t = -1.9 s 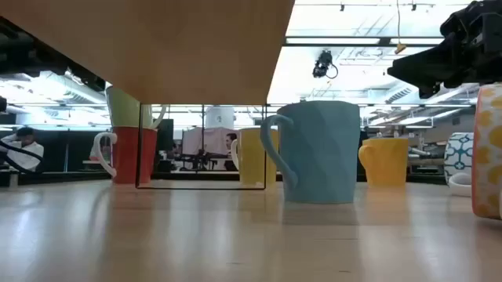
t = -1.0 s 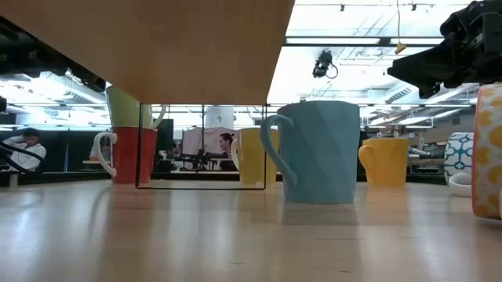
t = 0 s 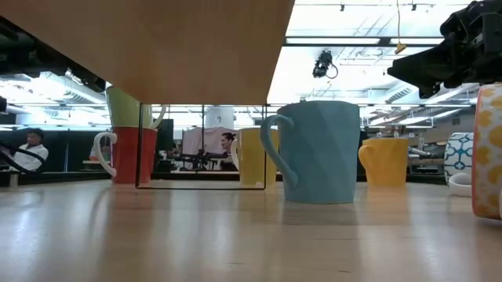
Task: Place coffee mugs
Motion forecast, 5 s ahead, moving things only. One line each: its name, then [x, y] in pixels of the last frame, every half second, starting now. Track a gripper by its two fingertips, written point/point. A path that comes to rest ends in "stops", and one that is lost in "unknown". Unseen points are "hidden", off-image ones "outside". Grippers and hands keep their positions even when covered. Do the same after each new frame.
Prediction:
robot's left gripper: [127, 53]/[114, 40] [127, 53]/[114, 40] [127, 53]/[114, 40] [134, 60]/[120, 43] [138, 67]/[124, 43] [137, 39]/[124, 10] [139, 34]/[142, 10] [132, 39]/[144, 27] [133, 74]/[148, 70] [135, 94]/[149, 91] [138, 95]/[146, 94]

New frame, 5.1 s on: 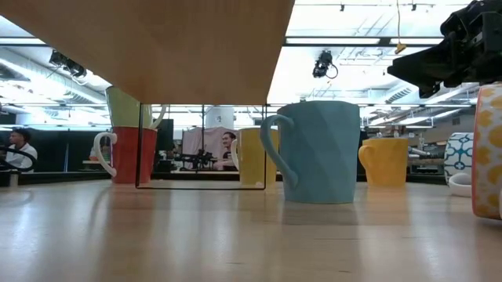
light green mug: [132, 109] [131, 109] [131, 108] [139, 99] hidden hidden hidden hidden hidden hidden hidden
robot's left gripper: [139, 95]/[145, 94] [141, 95]/[143, 95] [141, 95]/[142, 95] [152, 68]/[153, 67] [172, 7]/[173, 6] outside outside [235, 3]/[236, 1] [236, 9]/[236, 7] [240, 19]/[241, 17] [241, 20]/[242, 17]

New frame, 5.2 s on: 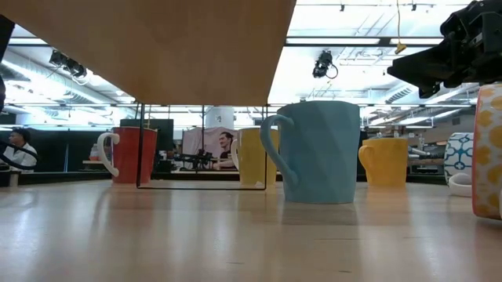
robot's left gripper: [240, 22]/[242, 17] [238, 27]/[245, 12] [237, 26]/[245, 10] [236, 1]/outside outside [142, 35]/[148, 30] [150, 99]/[157, 97] [146, 119]/[154, 117] [136, 136]/[144, 136] [134, 140]/[140, 141] [136, 141]/[137, 141]

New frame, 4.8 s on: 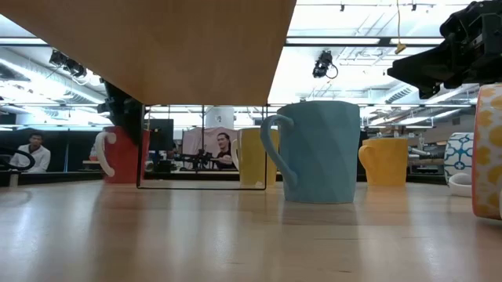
red mug with white handle: [125, 154] [121, 150] [126, 125] hidden hidden hidden hidden hidden hidden hidden hidden
robot's left gripper: [136, 140]/[138, 141] [136, 136]/[137, 136] [141, 112]/[141, 112] [150, 52]/[151, 52] outside outside outside [160, 12]/[159, 10] [165, 23]/[165, 22] [168, 26]/[167, 24] [167, 29]/[165, 25]

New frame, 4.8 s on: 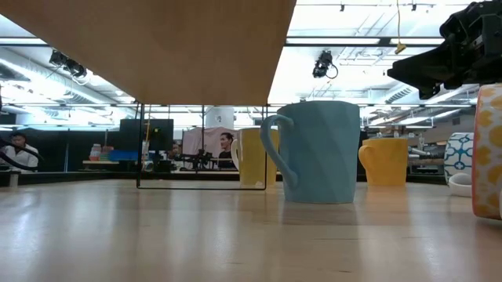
robot's left gripper: [167, 29]/[165, 26] [168, 31]/[163, 22] [169, 32]/[163, 20] [171, 21]/[165, 7] outside outside [3, 16]/outside outside outside outside outside

